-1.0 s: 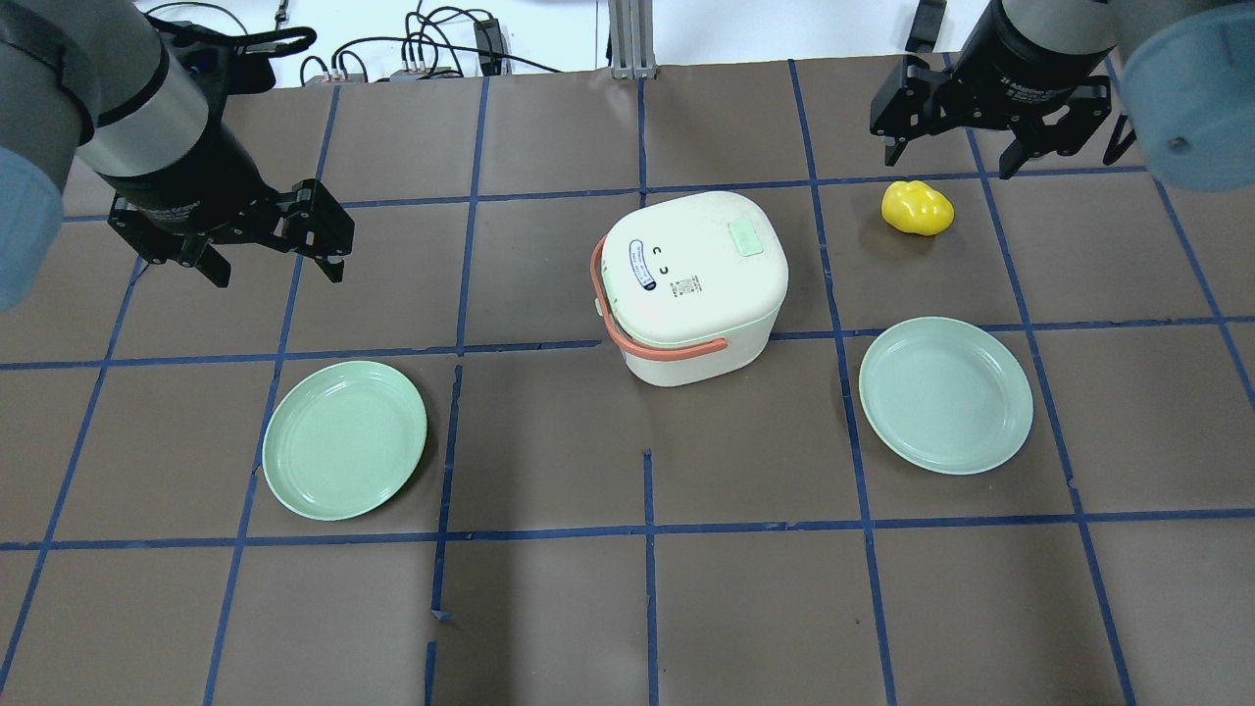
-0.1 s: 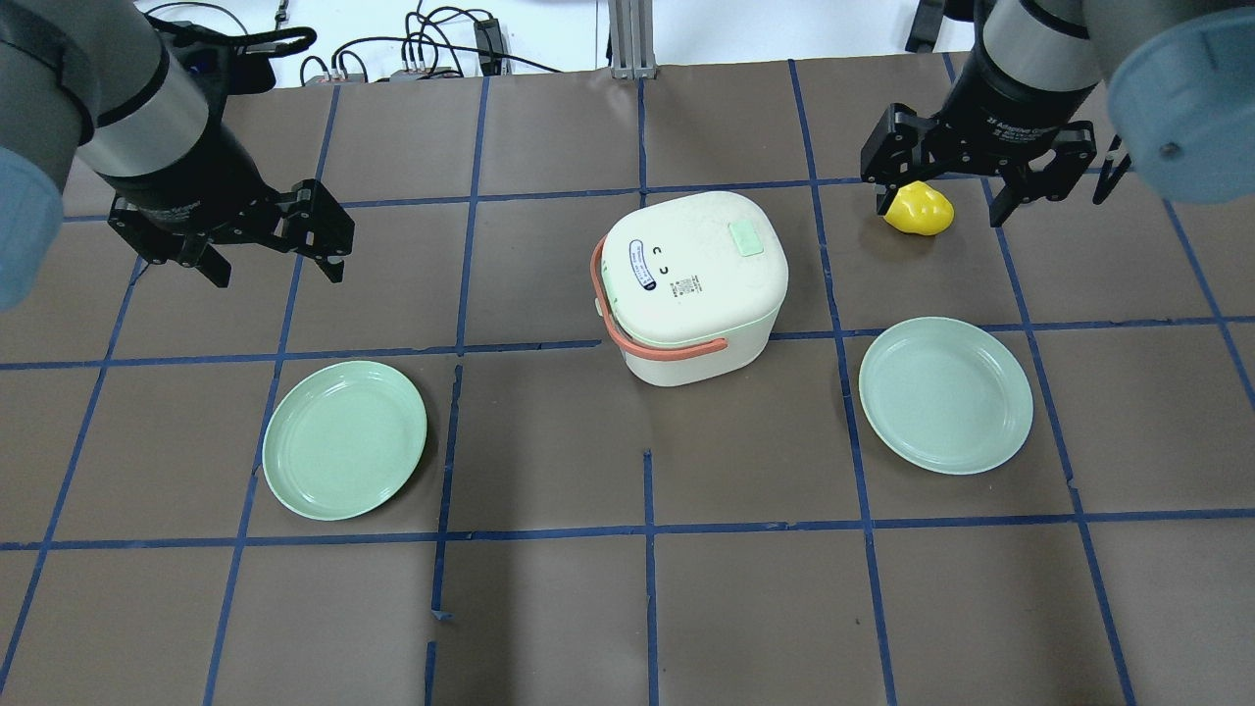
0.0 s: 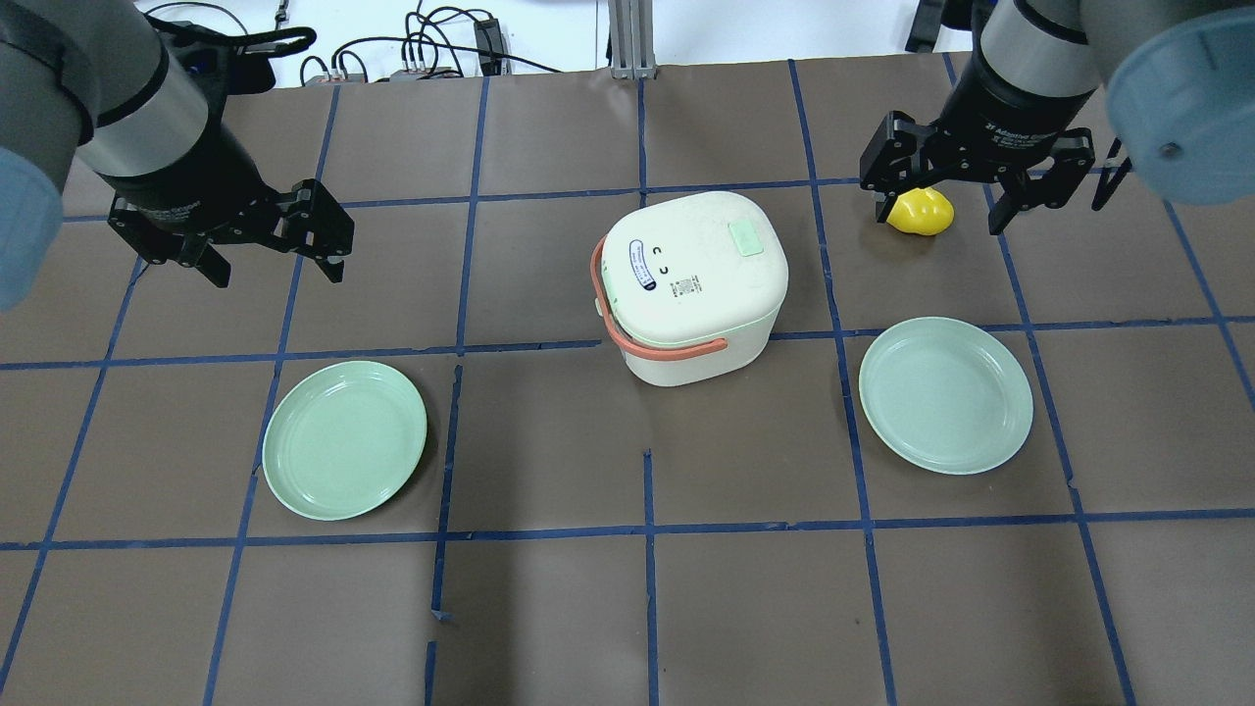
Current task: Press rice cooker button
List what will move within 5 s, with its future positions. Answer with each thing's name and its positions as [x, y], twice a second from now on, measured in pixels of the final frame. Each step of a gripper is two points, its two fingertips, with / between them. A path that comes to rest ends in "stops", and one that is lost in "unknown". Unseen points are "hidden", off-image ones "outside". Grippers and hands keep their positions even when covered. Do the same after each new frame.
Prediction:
robot's right gripper: [884, 212]/[985, 226] [884, 217]/[985, 231] [884, 222]/[985, 235] [860, 227]/[940, 244] [860, 261]/[870, 263] [816, 253]/[818, 254] [786, 206]/[789, 207] [748, 188]/[752, 189] [734, 200]/[735, 201] [738, 209]/[738, 209] [738, 222]/[739, 223]

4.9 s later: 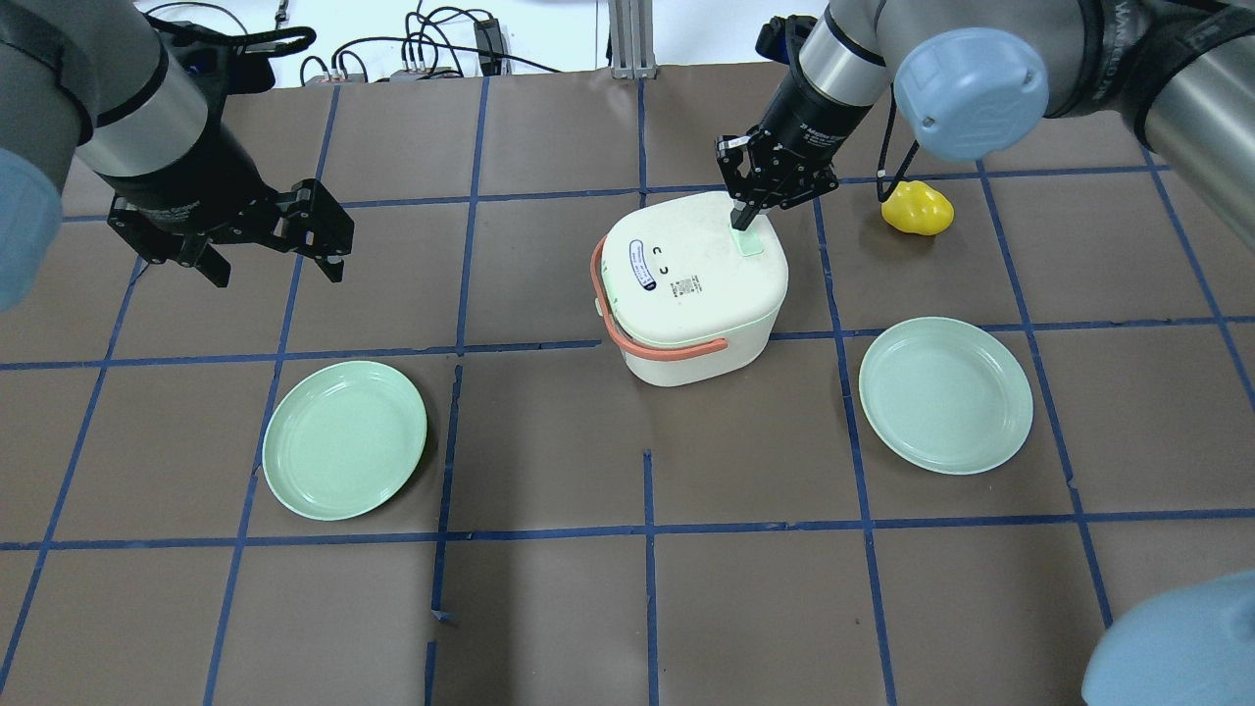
white rice cooker lid: [694, 267] [694, 267] [694, 267] [694, 267] [694, 267] [694, 257] [675, 236] [630, 230] [618, 229] stops
robot's right gripper: [738, 221]/[738, 221] [741, 222]/[742, 222] [743, 222]/[744, 222] [742, 233]/[743, 233] [741, 233]/[744, 234] [744, 218]/[756, 221] [770, 187]/[822, 195] [839, 147]/[936, 155] [868, 162]/[968, 169] [870, 189]/[972, 196] [868, 193]/[969, 201]

